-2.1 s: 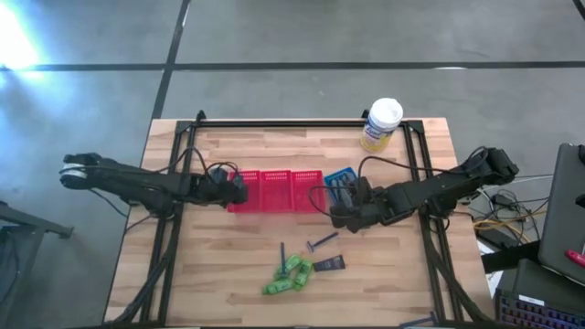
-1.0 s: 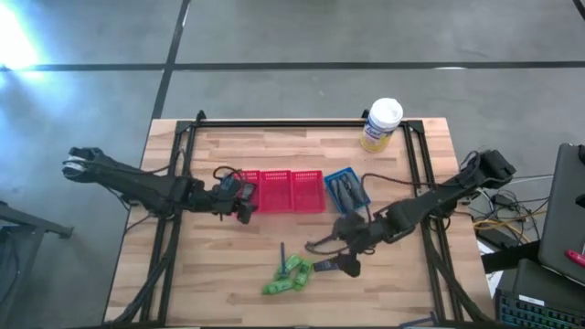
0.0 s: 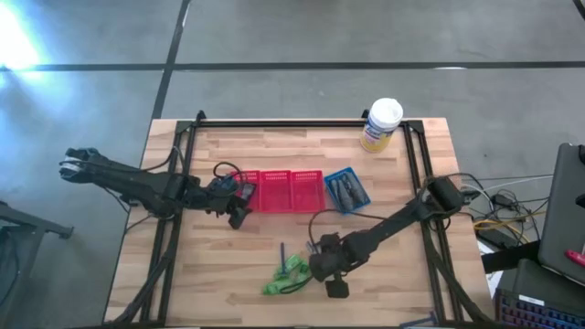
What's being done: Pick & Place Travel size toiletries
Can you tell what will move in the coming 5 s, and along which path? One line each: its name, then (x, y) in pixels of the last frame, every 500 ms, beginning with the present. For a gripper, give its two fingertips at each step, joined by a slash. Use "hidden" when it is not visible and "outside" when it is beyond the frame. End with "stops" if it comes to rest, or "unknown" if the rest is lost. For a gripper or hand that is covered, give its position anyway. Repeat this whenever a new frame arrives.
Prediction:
dark navy tube: hidden hidden hidden (290, 175) (281, 157) (271, 154) (268, 157) stops
robot's left gripper: (246, 201)/(252, 209) (244, 199)/(250, 208) (258, 207)/(258, 220) (258, 175)/(264, 187) (251, 162)/(260, 171) (253, 167)/(262, 177) (257, 164)/(265, 172) (261, 163)/(270, 171) (263, 165)/(271, 174) (269, 165)/(277, 174) (266, 161)/(275, 169)
robot's right gripper: (327, 285)/(324, 262) (324, 271)/(324, 260) (305, 226)/(307, 222) (285, 172)/(289, 171) (276, 149)/(279, 149) (267, 150)/(270, 150) (264, 152)/(267, 152) (263, 155)/(266, 155) stops

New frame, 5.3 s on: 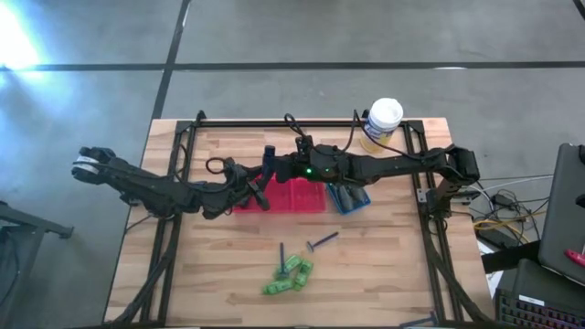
dark navy tube: (269, 162) (252, 158) (240, 180) (244, 191) (252, 190) stops
blue disposable razor: (321, 241) (321, 241) (321, 241) (321, 241) (321, 241) (321, 241) hidden hidden hidden (307, 196) hidden
robot's left gripper: (268, 163)/(272, 167) (254, 163)/(255, 163) (243, 186)/(243, 187) (244, 197)/(245, 198) (243, 197)/(248, 199) (251, 200)/(255, 205) (250, 204)/(254, 210) (249, 204)/(253, 210) (249, 204)/(253, 210) (248, 204)/(251, 211) (249, 209)/(251, 216)
robot's right gripper: (265, 161)/(267, 160) (263, 173)/(270, 170) (264, 171)/(276, 167) (265, 171)/(276, 167) (268, 182)/(280, 176) (324, 250)/(323, 228) (331, 262)/(324, 240) (328, 254)/(324, 239) (326, 248)/(326, 247) (302, 198)/(304, 197) (301, 203)/(312, 199)

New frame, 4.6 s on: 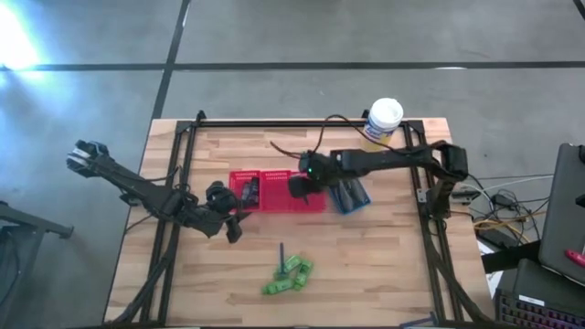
blue disposable razor: (282, 260) (282, 260) (282, 260) (282, 259) (282, 259) (282, 259) (306, 190) (308, 186) (307, 189) stops
robot's left gripper: (248, 205)/(251, 212) (250, 212)/(252, 219) (268, 244)/(264, 252) (282, 258)/(275, 262) (289, 254)/(280, 259) (279, 253)/(279, 253) (303, 197)/(303, 197) (306, 190)/(308, 190) (301, 191)/(303, 192) (302, 190)/(307, 195) (275, 246)/(273, 257)
robot's right gripper: (297, 196)/(301, 195) (303, 204)/(314, 200) (318, 238)/(327, 227) (327, 259)/(337, 249) (328, 258)/(339, 247) (328, 253)/(337, 244) (344, 220)/(354, 214) (343, 217)/(354, 211) (342, 219)/(351, 213) stops

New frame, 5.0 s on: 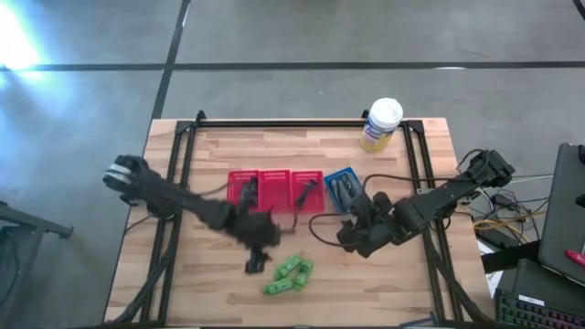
small green bottle: (278, 287) (278, 287) (280, 288) (282, 287) (276, 253) (270, 197) stops
robot's left gripper: (275, 246)/(273, 257) (268, 274)/(267, 292) (275, 277)/(277, 295) (280, 281)/(279, 291) (269, 249)/(273, 258) (265, 200)/(272, 200) (263, 197)/(276, 197) (251, 216)/(260, 228) (240, 215)/(246, 230) (232, 210)/(238, 224) (231, 207)/(236, 222)
robot's right gripper: (342, 223)/(352, 214) (346, 226)/(355, 216) (349, 226)/(357, 217) (348, 227)/(356, 219) (348, 228)/(356, 219) (347, 224)/(355, 216) (342, 230)/(350, 221) (317, 277)/(324, 267) (298, 283)/(312, 280) (296, 279)/(313, 276) (306, 276)/(315, 272)

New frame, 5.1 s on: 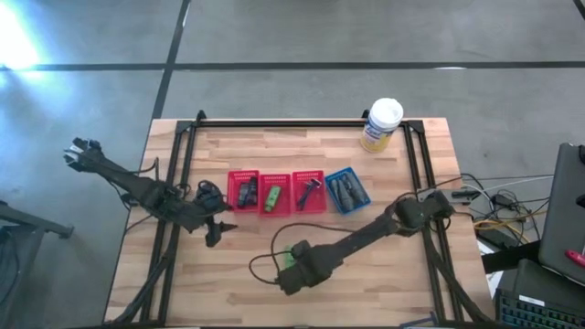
small green bottle: hidden (282, 257) (275, 249) (275, 244) (274, 239) (273, 222) (271, 202) (273, 197) (274, 194) (275, 187) (275, 187)
robot's left gripper: (234, 209)/(237, 225) (252, 220)/(246, 240) (271, 231)/(264, 247) (272, 236)/(268, 246) (270, 234)/(268, 239) (267, 215)/(265, 219) (269, 198)/(267, 201) (271, 191)/(269, 194) (272, 186)/(269, 191) (268, 178)/(265, 189) (237, 197)/(236, 212)
robot's right gripper: (306, 276)/(314, 271) (287, 275)/(293, 267) (278, 266)/(283, 259) (273, 259)/(278, 253) (273, 259)/(281, 249) (282, 237)/(298, 220) (286, 261)/(305, 247) (284, 259)/(303, 246) (286, 265)/(305, 251) (291, 271)/(310, 259) (288, 281)/(309, 273)

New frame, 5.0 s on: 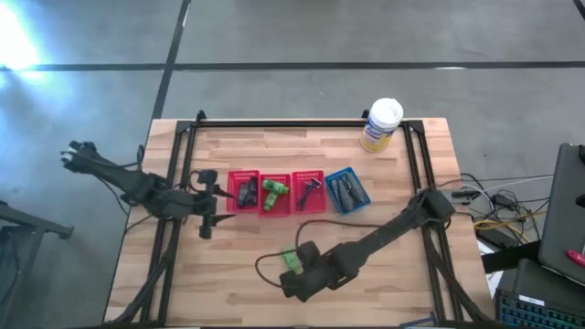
small green bottle: (292, 260) hidden hidden hidden (264, 244) (262, 239) (261, 237) (260, 230) (271, 191) (277, 198) (279, 201)
robot's left gripper: (237, 197)/(236, 212) (236, 201)/(236, 216) (236, 202)/(236, 217) (232, 207)/(229, 222) (245, 220)/(240, 232) (262, 228)/(258, 238) (265, 233)/(262, 239) (266, 225)/(265, 229) (268, 188)/(268, 193) (272, 199)/(273, 203) (279, 195)/(280, 199)
robot's right gripper: (288, 281)/(309, 273) (284, 279)/(304, 268) (283, 272)/(302, 261) (289, 266)/(296, 261) (271, 261)/(277, 254) (268, 250)/(273, 243) (267, 244)/(272, 237) (269, 244)/(275, 237) (301, 196)/(320, 189) (306, 195)/(327, 189) (308, 198)/(326, 193)

